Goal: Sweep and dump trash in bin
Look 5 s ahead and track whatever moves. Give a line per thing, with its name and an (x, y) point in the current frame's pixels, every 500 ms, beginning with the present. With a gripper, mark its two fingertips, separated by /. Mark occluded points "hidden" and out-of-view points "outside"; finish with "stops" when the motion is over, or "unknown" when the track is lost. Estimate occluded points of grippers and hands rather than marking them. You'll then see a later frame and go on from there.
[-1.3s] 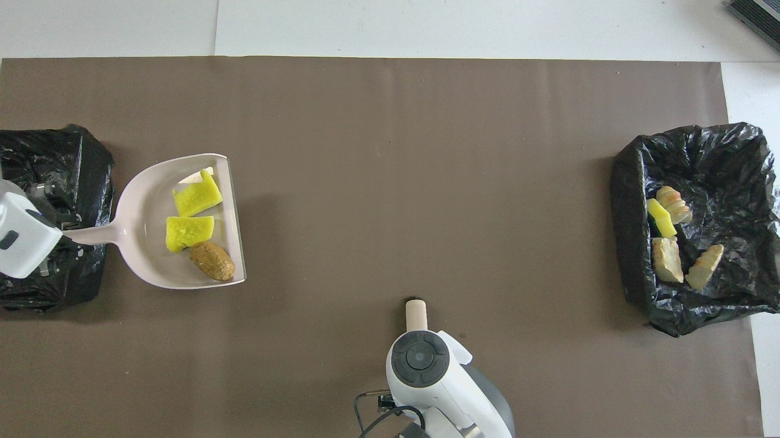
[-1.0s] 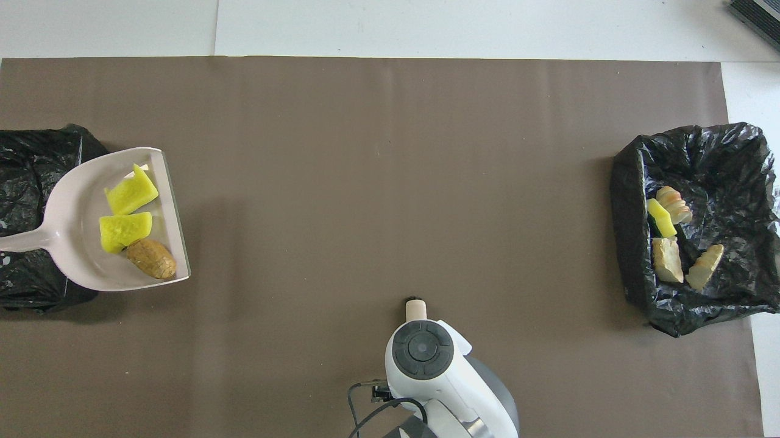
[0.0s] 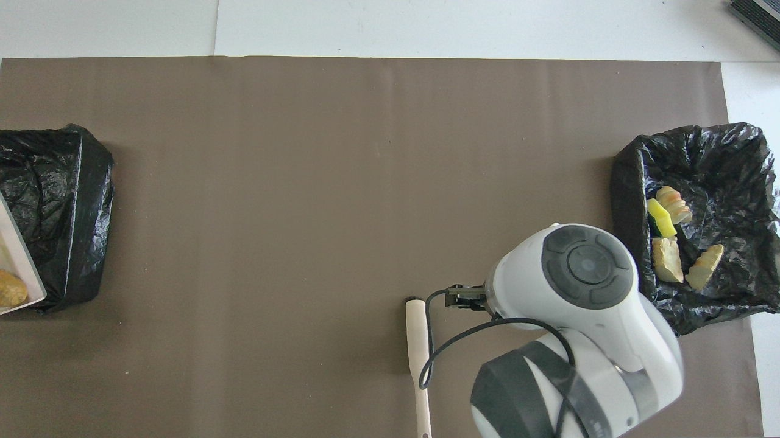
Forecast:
beige dustpan: (12, 266) (6, 286) (2, 279) hidden hidden hidden hidden (35, 206) (144, 173) (277, 148) (347, 149)
brown bread piece: (6, 288) hidden hidden (18, 245) (16, 253) stops
robot's left gripper: outside outside outside outside outside outside outside outside (73, 217)/(62, 202) (264, 203)/(247, 196) (357, 201)/(341, 199)
robot's right gripper: (519, 303)/(464, 301) (593, 246)/(534, 246) (621, 235)/(558, 233) (719, 231)/(648, 224) outside/(733, 227) outside/(716, 233) outside/(709, 235) stops

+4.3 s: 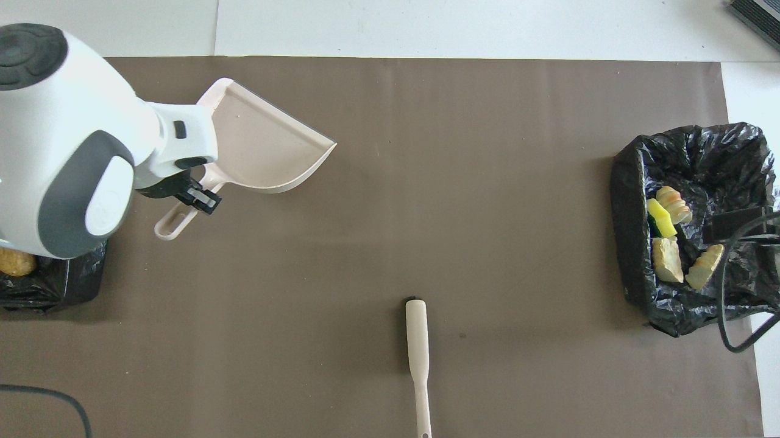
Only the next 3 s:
beige dustpan: (255, 147) (324, 149) (377, 156) (397, 170) (400, 183) stops
robot's left gripper: (206, 205)/(191, 196) (342, 200)/(326, 198) (376, 202)/(360, 202) (406, 224)/(391, 224) (414, 228)/(382, 227) (387, 200)/(338, 202) (244, 165)/(182, 160)

